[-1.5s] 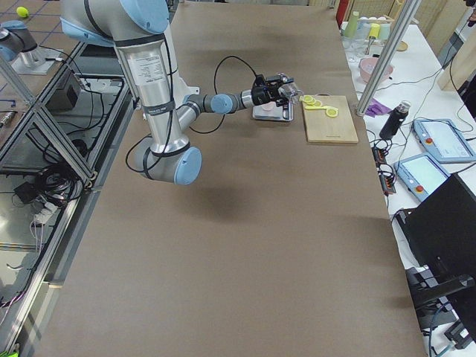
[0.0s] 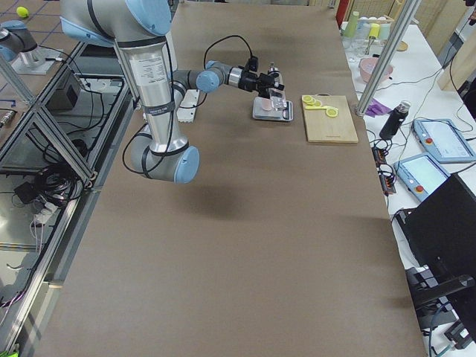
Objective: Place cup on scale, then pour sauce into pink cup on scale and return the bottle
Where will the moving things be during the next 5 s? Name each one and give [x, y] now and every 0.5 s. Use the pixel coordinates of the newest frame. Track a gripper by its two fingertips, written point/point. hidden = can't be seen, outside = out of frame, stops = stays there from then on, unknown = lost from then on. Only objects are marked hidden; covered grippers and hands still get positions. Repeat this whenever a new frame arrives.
clear glass sauce bottle with metal spout: [276, 89] [275, 90] [274, 90] [274, 103] [274, 124] [279, 138] [284, 151] [288, 154] [284, 154] [280, 154] [277, 154]
black two-finger gripper: [283, 88]/[278, 76] [281, 93]/[277, 82] [279, 99]/[275, 87] [279, 113]/[275, 102] [280, 134]/[277, 123] [285, 148]/[281, 136] [290, 161]/[286, 149] [294, 163]/[290, 152] [291, 163]/[287, 151] [287, 163]/[283, 151] [283, 162]/[280, 151]

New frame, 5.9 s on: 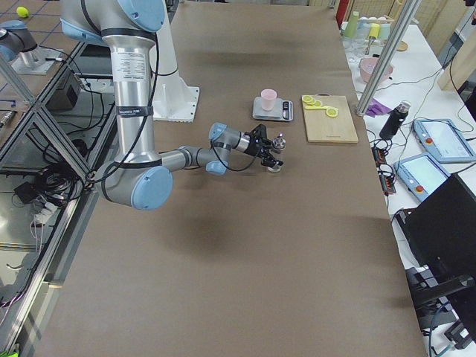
black two-finger gripper: [283, 163]/[280, 152] [282, 165]/[279, 151] [281, 167]/[279, 150] [279, 166]/[276, 149] [274, 165]/[270, 147] [263, 163]/[260, 146] [252, 162]/[249, 145] [262, 183]/[262, 170] [273, 204]/[276, 195] [282, 222]/[286, 217] [284, 233]/[289, 229]

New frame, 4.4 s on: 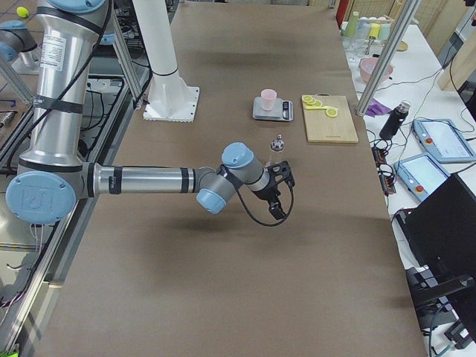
black two-finger gripper: [281, 219]/[285, 213] [283, 230]/[288, 225] [284, 241]/[289, 236] [272, 249]/[276, 244] [266, 253]/[269, 248] [267, 252]/[270, 247] [267, 249]/[270, 244] [268, 246]/[271, 241] stops

